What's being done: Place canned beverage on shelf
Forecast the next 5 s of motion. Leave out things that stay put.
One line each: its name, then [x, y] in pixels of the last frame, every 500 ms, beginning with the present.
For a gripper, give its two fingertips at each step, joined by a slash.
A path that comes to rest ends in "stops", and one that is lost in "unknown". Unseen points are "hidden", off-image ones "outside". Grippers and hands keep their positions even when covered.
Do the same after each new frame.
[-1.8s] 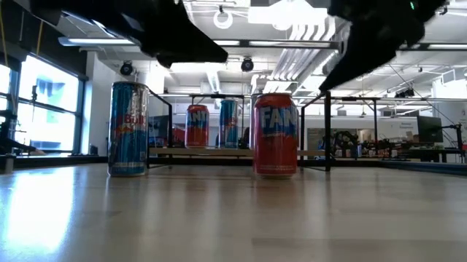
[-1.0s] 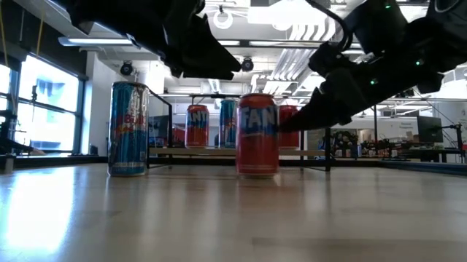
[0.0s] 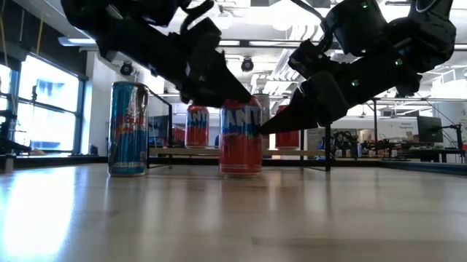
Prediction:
orange Fanta can: [241, 135] [243, 135] [236, 135] [207, 90] [193, 108] [192, 122] stops
robot's left gripper: [237, 108]/[249, 101] [244, 109]/[255, 103] [238, 104]/[248, 100] [207, 66]/[217, 61] [190, 89]/[201, 87] [193, 100]/[203, 98] [194, 100]/[205, 96] [188, 71]/[196, 67] [167, 69]/[167, 69] [148, 59]/[148, 59] [145, 61]/[146, 60]
robot's right gripper: [262, 130]/[262, 131] [261, 130]/[261, 130] [261, 129]/[261, 129] [261, 129]/[261, 130] [261, 129]/[261, 129] [261, 129]/[261, 129] [261, 129]/[261, 129] [260, 127]/[260, 127] [225, 75]/[226, 78] [136, 63]/[151, 74] [118, 80]/[135, 90]

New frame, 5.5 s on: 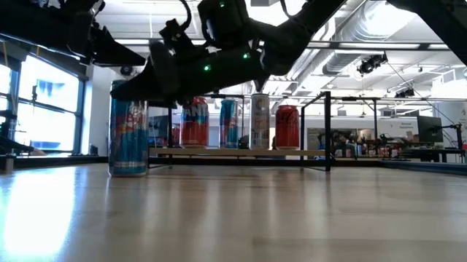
blue Red Bull can: [128, 129] [217, 71] [227, 101] [226, 111] [227, 115] [228, 117] stops
robot's right gripper: [118, 91]/[128, 97] [211, 46]/[215, 51] [221, 80]/[223, 83] [220, 90]/[223, 93] [219, 93]/[222, 96] [219, 95]/[223, 99] [219, 94]/[224, 100] [220, 79]/[225, 85] [227, 83]/[228, 84] [251, 76]/[252, 76] [261, 84]/[271, 86]

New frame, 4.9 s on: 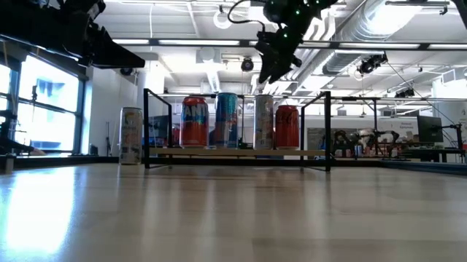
white Celsius can: [263, 122] [263, 122] [261, 122] [258, 122] [255, 121] stops
robot's left gripper: [145, 63]/[145, 62] [145, 62]/[145, 62] [145, 63]/[145, 62] [145, 63]/[145, 62] [145, 63]/[145, 62] [145, 63]/[145, 62] [148, 48]/[149, 46] [133, 40]/[133, 40] [128, 71]/[128, 71] [126, 95]/[134, 97] [123, 105]/[138, 107]
robot's right gripper: [261, 82]/[269, 84] [259, 97]/[271, 99] [255, 99]/[265, 102] [253, 99]/[265, 102] [251, 98]/[264, 101] [247, 96]/[263, 99] [239, 65]/[251, 69] [248, 67]/[249, 68] [280, 51]/[280, 51] [290, 59]/[290, 59] [290, 59]/[290, 59]

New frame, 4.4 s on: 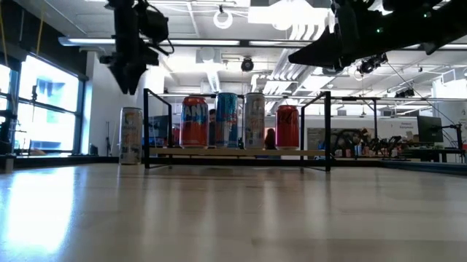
white Celsius can: [131, 136] [131, 136] [128, 133] [115, 117] [102, 101] [123, 100] [190, 119] [227, 125] stops
robot's left gripper: [125, 92]/[131, 93] [121, 103]/[136, 106] [127, 113]/[142, 115] [122, 112]/[132, 114] [97, 84]/[107, 84] [121, 65]/[131, 57] [191, 90]/[200, 82] [221, 101]/[233, 93] [227, 90]/[239, 81] [224, 43]/[226, 37] [185, 45]/[185, 44]
robot's right gripper: [290, 59]/[290, 59] [290, 59]/[290, 59] [290, 59]/[290, 59] [290, 59]/[290, 59] [290, 59]/[290, 59] [291, 65]/[291, 65] [291, 65]/[291, 65] [291, 66]/[291, 66] [291, 67]/[291, 67] [287, 84]/[287, 84] [269, 91]/[269, 91]

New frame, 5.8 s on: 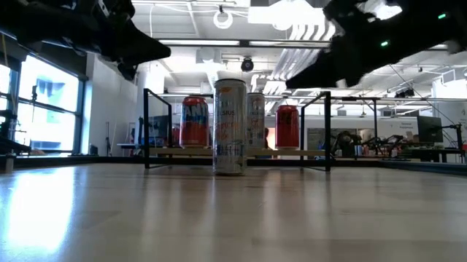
white Celsius can: [230, 127] [230, 127] [230, 127] [229, 127] [232, 122] [251, 98] [260, 91] [256, 106] [256, 114] stops
robot's right gripper: [285, 84]/[285, 84] [288, 105]/[289, 105] [239, 72]/[254, 76] [219, 86]/[241, 86] [211, 94]/[229, 96] [224, 62]/[235, 63] [254, 55]/[257, 58] [249, 83]/[252, 85] [249, 89]/[252, 90] [248, 85]/[252, 88] [251, 64]/[255, 68]

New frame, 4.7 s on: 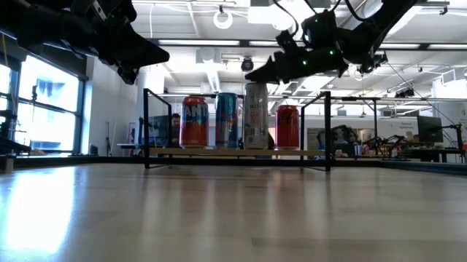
robot's left gripper: [169, 57]/[169, 57] [169, 58]/[169, 58] [169, 58]/[169, 58] [161, 53]/[161, 53] [71, 20]/[71, 20] outside outside outside outside outside [129, 84]/[145, 68]
robot's right gripper: [246, 78]/[251, 80] [254, 67]/[255, 69] [254, 95]/[255, 95] [255, 81]/[255, 81] [268, 71]/[268, 71] [280, 64]/[280, 64] [282, 63]/[282, 63] [282, 63]/[282, 63] [282, 61]/[282, 61] [282, 61]/[282, 61] [282, 65]/[282, 65]

